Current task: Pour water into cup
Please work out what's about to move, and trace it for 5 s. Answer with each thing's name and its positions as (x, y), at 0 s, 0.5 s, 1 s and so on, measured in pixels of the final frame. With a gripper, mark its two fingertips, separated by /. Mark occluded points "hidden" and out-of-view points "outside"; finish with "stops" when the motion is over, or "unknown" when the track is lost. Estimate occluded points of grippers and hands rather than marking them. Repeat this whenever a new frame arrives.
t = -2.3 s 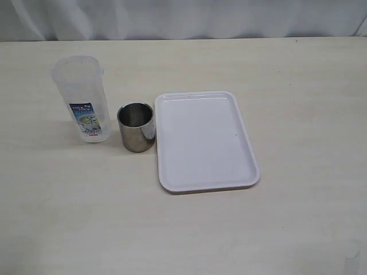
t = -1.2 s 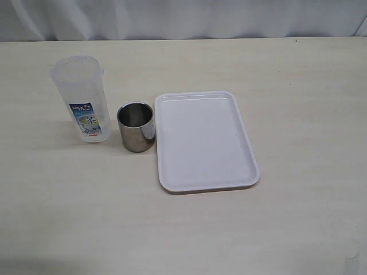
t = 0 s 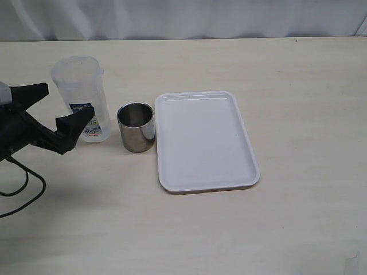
robot's left gripper: (48, 86)/(93, 109) (62, 78)/(103, 102) (68, 77)/(107, 101) (75, 77)/(112, 101) (75, 74)/(112, 98) (73, 74)/(111, 96) (73, 73)/(110, 95) (73, 73)/(110, 95) (74, 74)/(110, 95) (80, 77)/(107, 94) (80, 77)/(107, 94)

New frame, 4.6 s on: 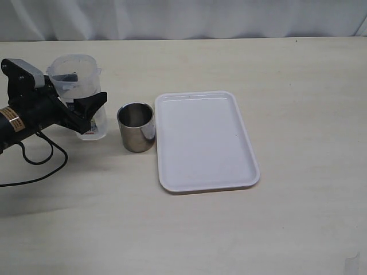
robot's right gripper: outside outside (366, 53)/outside (231, 95)/(267, 53) (165, 122)/(188, 84) (129, 129)/(151, 91) (122, 136)/(142, 99) (120, 139)/(142, 106) (117, 138)/(140, 106) (115, 135)/(137, 103) (113, 134)/(136, 102)

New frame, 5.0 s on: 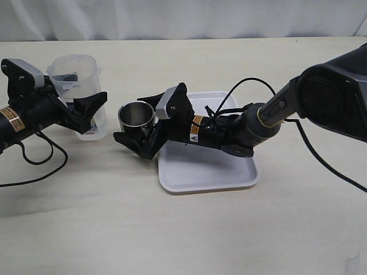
clear plastic pitcher: (79, 97) (79, 97) (79, 97) (79, 97) (79, 97) (79, 97) (79, 93) (74, 69) (88, 54) (108, 55) (110, 56)
robot's left gripper: (80, 77)/(107, 94) (80, 77)/(107, 94) (80, 77)/(107, 94) (80, 77)/(107, 94) (80, 77)/(107, 94) (80, 77)/(107, 94) (78, 76)/(105, 92) (68, 52)/(99, 71) (96, 33)/(123, 62) (105, 33)/(128, 66) (106, 34)/(126, 69)
robot's right gripper: (113, 134)/(136, 102) (117, 130)/(133, 107) stops

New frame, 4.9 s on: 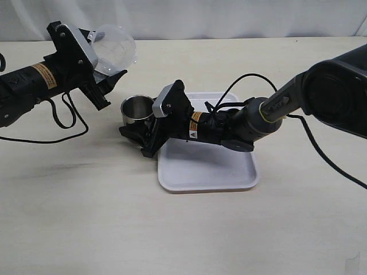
clear plastic pitcher: (110, 56) (111, 57) (114, 61) (116, 65) (117, 70) (117, 74) (117, 75) (117, 73) (117, 72) (114, 67) (114, 64)
robot's left gripper: (106, 34)/(126, 69) (107, 35)/(124, 71) (108, 36)/(124, 72) (117, 44)/(130, 81) (120, 48)/(130, 85) (121, 50)/(127, 87) (122, 50)/(126, 87) (123, 50)/(125, 86) (124, 48)/(126, 84) (122, 44)/(122, 80) (121, 42)/(122, 77)

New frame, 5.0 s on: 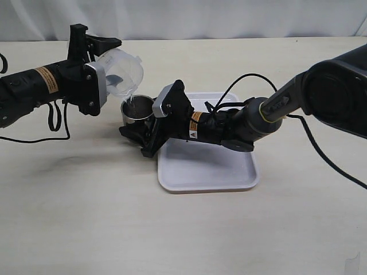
clear plastic pitcher: (114, 64) (113, 61) (113, 59) (113, 58) (113, 54) (112, 50) (110, 48) stops
robot's left gripper: (121, 42)/(122, 77) (121, 38)/(122, 74) (119, 34)/(122, 70) (119, 33)/(122, 69) (121, 30)/(122, 65) (122, 29)/(122, 63) (123, 27)/(122, 59) stops

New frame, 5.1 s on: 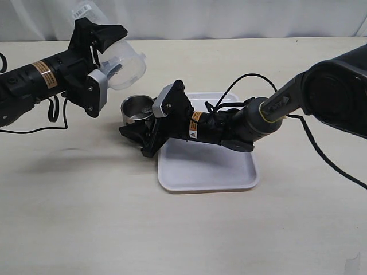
clear plastic pitcher: (111, 46) (112, 44) (113, 43) (114, 43) (115, 44) (115, 45) (115, 47) (116, 52) (118, 58) stops
robot's left gripper: (127, 30)/(123, 61) (129, 27)/(126, 58) (130, 26)/(127, 57) (135, 32)/(129, 59) (135, 32)/(129, 59) (134, 32)/(129, 61) (134, 34)/(128, 62) (132, 35)/(128, 66) (128, 32)/(132, 70) (128, 32)/(132, 70) (125, 28)/(136, 68)

